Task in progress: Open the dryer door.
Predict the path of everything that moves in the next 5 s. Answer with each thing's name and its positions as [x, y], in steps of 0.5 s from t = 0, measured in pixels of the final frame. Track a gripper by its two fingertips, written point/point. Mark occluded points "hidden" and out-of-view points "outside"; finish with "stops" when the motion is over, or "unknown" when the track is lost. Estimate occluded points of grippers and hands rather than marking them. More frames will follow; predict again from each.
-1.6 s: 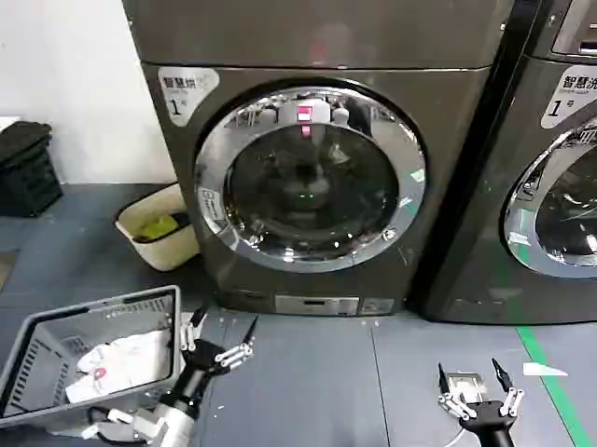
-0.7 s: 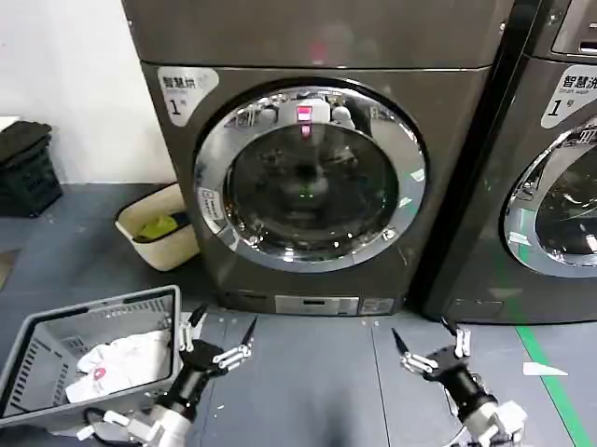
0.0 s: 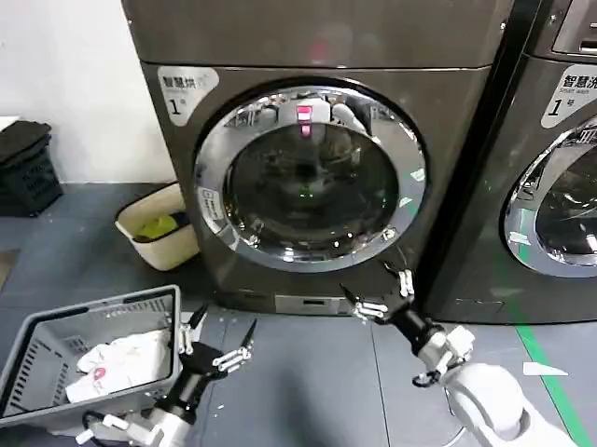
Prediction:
left gripper: [205, 304]/[257, 318] [203, 304]/[254, 318] [201, 304]/[252, 318] [199, 304]/[249, 318] [195, 304]/[246, 317] [192, 304]/[243, 317] stops
right gripper: [340, 283]/[382, 262] [310, 262]/[351, 240] [282, 246]/[320, 222] [256, 237]/[290, 211] [233, 234]/[268, 209] [215, 233]/[250, 207] [205, 230]/[239, 205] [198, 229]/[231, 203] [194, 229]/[226, 202] [191, 237]/[224, 206] [181, 252]/[216, 217]

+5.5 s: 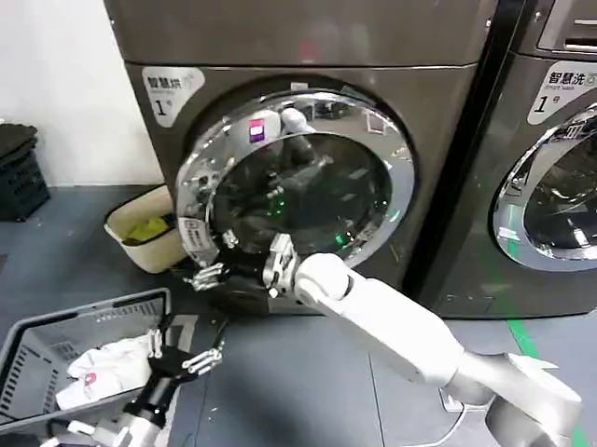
round chrome and glass dryer door: [295, 190] [289, 197] [287, 201] [293, 208] [307, 215] [314, 224] [317, 230] [320, 233] [340, 246] [363, 260] [457, 277]
left gripper: [175, 306]/[228, 320] [122, 310]/[173, 325] [84, 292]/[137, 304] [98, 276]/[148, 288] [132, 260]/[173, 278] [166, 247]/[207, 268] [204, 244]/[238, 268] [234, 250]/[265, 276] [275, 246]/[303, 278] [317, 239]/[343, 279] [367, 235]/[396, 279]
right gripper: [169, 270]/[208, 228] [163, 287]/[204, 240] [164, 304]/[207, 252] [176, 323]/[218, 262] [201, 345]/[237, 269] [246, 356]/[267, 289] [315, 364]/[333, 305] [414, 332]/[454, 298] outside outside outside

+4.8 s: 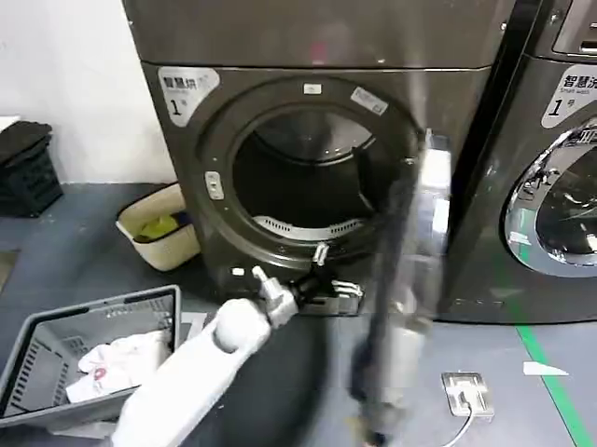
round chrome and glass dryer door: [409, 277] [527, 277] [539, 239] [535, 233] stops
left gripper: [348, 236]/[379, 282] [396, 234]/[421, 274] [424, 230]/[453, 269] [415, 233]/[445, 270] [363, 237]/[396, 268] [281, 244]/[319, 263] [215, 255]/[248, 264] [160, 277]/[190, 277] [111, 306]/[140, 296] [96, 354]/[124, 326] [95, 373]/[121, 339]

